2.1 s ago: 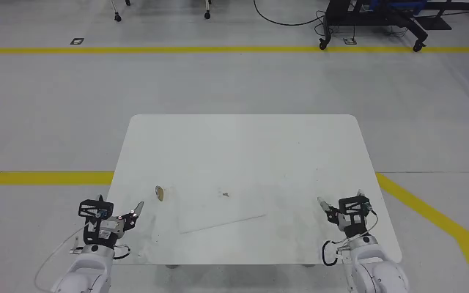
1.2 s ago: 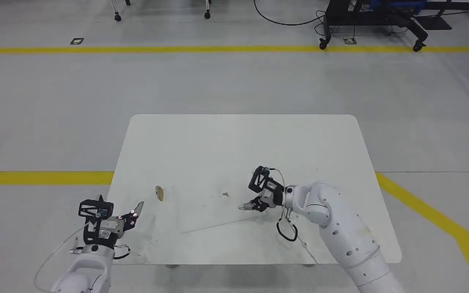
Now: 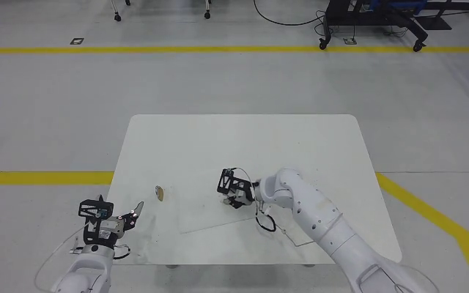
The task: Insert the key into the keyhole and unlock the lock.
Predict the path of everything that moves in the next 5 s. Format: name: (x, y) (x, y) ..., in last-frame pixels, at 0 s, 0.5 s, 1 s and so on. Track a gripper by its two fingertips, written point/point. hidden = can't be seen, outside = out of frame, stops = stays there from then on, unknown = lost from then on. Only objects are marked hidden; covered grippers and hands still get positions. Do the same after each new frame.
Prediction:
small silver key: hidden hidden (261, 173) (259, 181) (271, 174) (283, 168) (286, 168) (284, 168) (280, 168) (263, 175) (251, 182)
white paper sheet: (218, 199) (224, 188) (253, 174) (254, 183) stops
robot's left gripper: (98, 198)/(145, 204) (98, 198)/(145, 204) (98, 198)/(145, 204) (98, 198)/(145, 204) (98, 198)/(145, 204) (98, 198)/(145, 204) (98, 198)/(145, 204) (164, 195)/(186, 221) (170, 195)/(193, 218) (222, 202)/(221, 208) (224, 199)/(221, 202)
robot's right gripper: (221, 205)/(225, 190) (229, 186)/(229, 185) (259, 173)/(259, 172) (258, 183)/(258, 182) (255, 178)/(255, 178) (278, 162)/(279, 162) (290, 163)/(290, 163) (286, 163)/(286, 163) (286, 163)/(286, 163) (261, 171)/(261, 170) (259, 172)/(259, 172)

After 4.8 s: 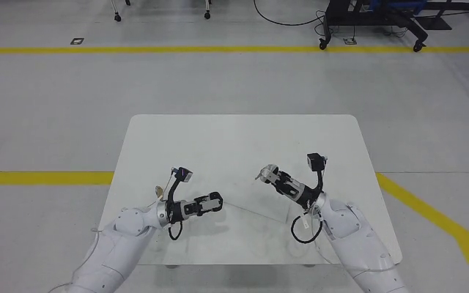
small silver key: (259, 177) (239, 190) (237, 193) (236, 194) (235, 196) (236, 196) (240, 199) (242, 210) (243, 214) stops
robot's left gripper: (222, 199)/(218, 202) (232, 201)/(226, 207) (235, 198)/(234, 198) (235, 196)/(234, 197) (235, 195)/(235, 196) (235, 195)/(235, 195) (237, 200)/(237, 200) (240, 213)/(240, 213) (242, 214)/(242, 214) (242, 214)/(242, 214) (240, 211)/(242, 211)
robot's right gripper: (262, 170)/(262, 170) (241, 184)/(241, 184) (239, 186)/(239, 186) (238, 189)/(238, 189) (236, 192)/(236, 192) (237, 192)/(237, 191) (243, 199)/(243, 195) (245, 209)/(245, 207) (242, 214)/(243, 212) (242, 217)/(242, 217) (243, 217)/(243, 217)

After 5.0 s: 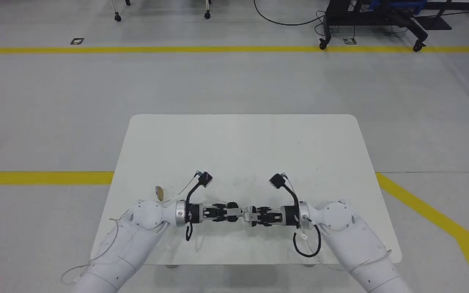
small silver key: (243, 214) (268, 185) (272, 182) (275, 178) (278, 174) (278, 174) (278, 174) (278, 174) (278, 174) (277, 174) (267, 164)
brass padlock: (159, 193) (159, 193) hidden hidden hidden hidden (160, 193) (183, 191) (211, 188) (213, 182) (223, 171)
robot's left gripper: (240, 211)/(242, 211) (234, 204)/(240, 212) (207, 189)/(214, 195) (137, 195)/(177, 201) (149, 184)/(184, 184) (149, 189)/(170, 188) (158, 189)/(159, 189) (192, 188)/(192, 188) (208, 186)/(208, 186) (208, 183)/(208, 183) (220, 166)/(220, 166)
robot's right gripper: (243, 217)/(243, 217) (269, 187)/(269, 187) (279, 177)/(279, 176) (279, 177)/(279, 176) (279, 177)/(279, 176) (279, 177)/(279, 176) (279, 177)/(279, 176) (279, 177)/(279, 176) (279, 177)/(279, 176) (279, 177)/(279, 176) (266, 162)/(266, 162)

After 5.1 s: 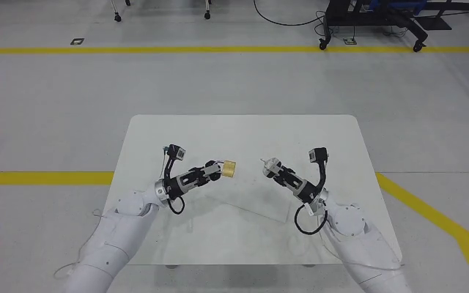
small silver key: (265, 161) (256, 151) (240, 150) (233, 155) (225, 159) (226, 158) (244, 149) (248, 147) (232, 160) (228, 167) (227, 169)
brass padlock: (226, 168) (230, 170) (227, 170) (225, 171) (221, 173) (213, 171) (205, 164) (207, 163) (211, 165) stops
robot's left gripper: (220, 166)/(220, 166) (224, 168)/(224, 168) (223, 169)/(223, 169) (220, 166)/(220, 166) (220, 166)/(220, 166) (218, 163)/(218, 163) (208, 156)/(207, 156) (210, 158)/(210, 158) (213, 160)/(213, 160) (208, 156)/(208, 156) (212, 158)/(212, 157)
robot's right gripper: (265, 162)/(265, 162) (257, 152)/(257, 152) (240, 151)/(240, 152) (234, 157)/(234, 157) (227, 159)/(227, 159) (218, 159)/(218, 159) (248, 147)/(248, 147) (248, 149)/(248, 149) (231, 164)/(231, 164) (227, 170)/(227, 170) (225, 172)/(225, 172)

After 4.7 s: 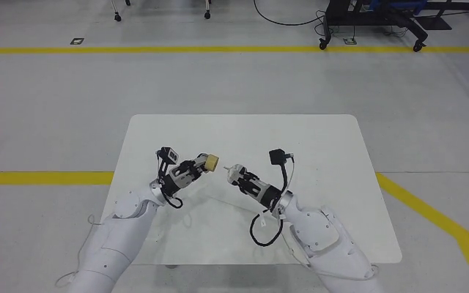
small silver key: (228, 168) (226, 170) (224, 171) (223, 171) (223, 172) (222, 173) (221, 173) (222, 173) (222, 173) (218, 171) (213, 169)
robot's right gripper: (228, 171)/(228, 171) (224, 172)/(224, 172) (223, 172)/(223, 172) (223, 172)/(223, 172) (221, 173)/(221, 173) (222, 173)/(222, 173) (219, 174)/(220, 174) (220, 172)/(226, 173) (222, 173)/(222, 173) (221, 170)/(232, 174) (221, 176)/(220, 189)

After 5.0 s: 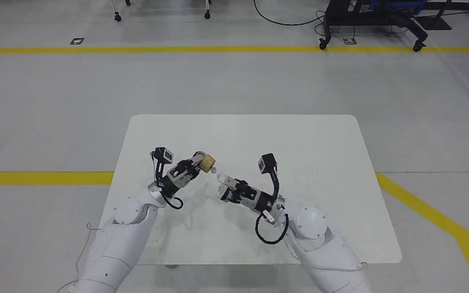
small silver key: (213, 169) (214, 172) (215, 175) (215, 176) stops
robot's left gripper: (207, 154)/(207, 154) (211, 157)/(210, 157) stops
robot's right gripper: (221, 176)/(220, 189) (216, 173)/(214, 183) (218, 173)/(216, 181) (214, 179)/(214, 180) (219, 178)/(219, 179) (227, 169)/(220, 186) (220, 175)/(215, 196) (214, 180)/(214, 181) (224, 176)/(223, 177) (223, 174)/(221, 179) (222, 175)/(218, 184)

